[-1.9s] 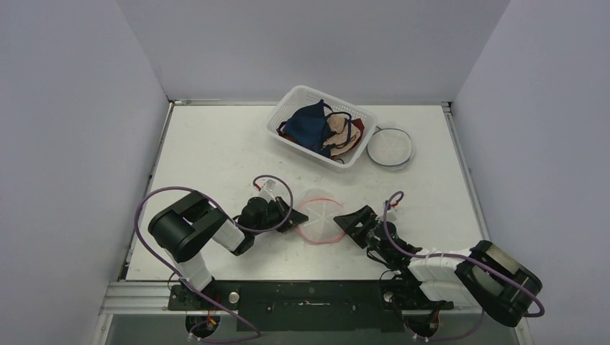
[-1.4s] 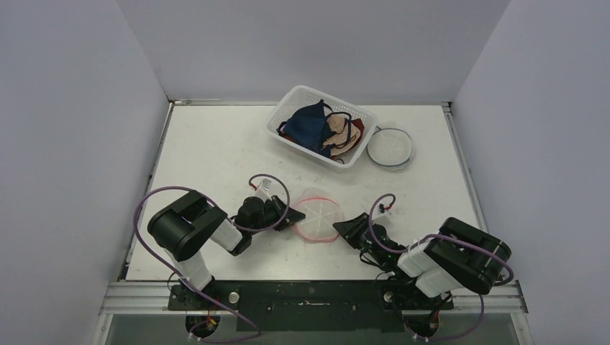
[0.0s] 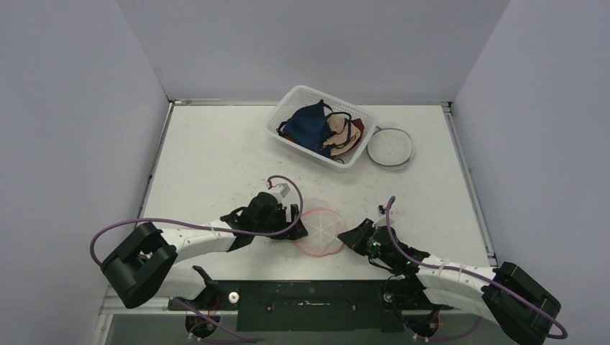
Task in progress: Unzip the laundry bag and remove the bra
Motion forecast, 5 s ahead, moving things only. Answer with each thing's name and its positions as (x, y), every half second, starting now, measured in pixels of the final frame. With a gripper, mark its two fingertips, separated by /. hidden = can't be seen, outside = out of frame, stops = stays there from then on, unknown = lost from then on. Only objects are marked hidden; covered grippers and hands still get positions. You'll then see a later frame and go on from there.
pink-rimmed mesh laundry bag: (319, 230) (324, 225) (329, 220) (327, 226) (323, 235) (321, 240) (319, 240) (318, 240) stops
robot's left gripper: (289, 231)/(307, 232) (298, 234)/(299, 234) (306, 226)/(307, 226) (316, 237)/(317, 237) (308, 242)/(310, 242) (292, 238)/(307, 239) (281, 223)/(295, 224) (289, 227)/(292, 227) (292, 233)/(293, 233) stops
robot's right gripper: (339, 236)/(341, 237) (339, 234)/(341, 235) (345, 213)/(347, 214) (357, 221)/(360, 222) (349, 234)/(352, 235) (340, 239)/(343, 240) (340, 239)/(343, 239) (340, 238)/(342, 239) (334, 237)/(336, 237) (333, 240)/(335, 240) (327, 236)/(343, 238)

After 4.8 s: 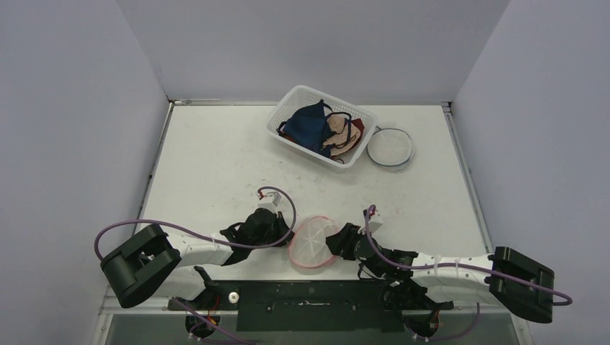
robot's left gripper: (294, 235)/(295, 235) (295, 238)/(296, 238) (296, 240)/(297, 240) (297, 239)/(298, 239) (301, 240)/(302, 240) (300, 239)/(301, 239) (284, 227)/(296, 226) (300, 248)/(304, 248) (298, 244)/(301, 245) (298, 243)/(301, 243) (300, 236)/(305, 236)
robot's right gripper: (326, 239)/(337, 241) (332, 239)/(352, 239) (329, 240)/(352, 237) (337, 236)/(351, 234) (327, 249)/(330, 249) (325, 246)/(327, 246) (325, 245)/(327, 245) (320, 243)/(323, 243) (311, 243)/(326, 242) (334, 237)/(354, 240) (335, 238)/(341, 240)

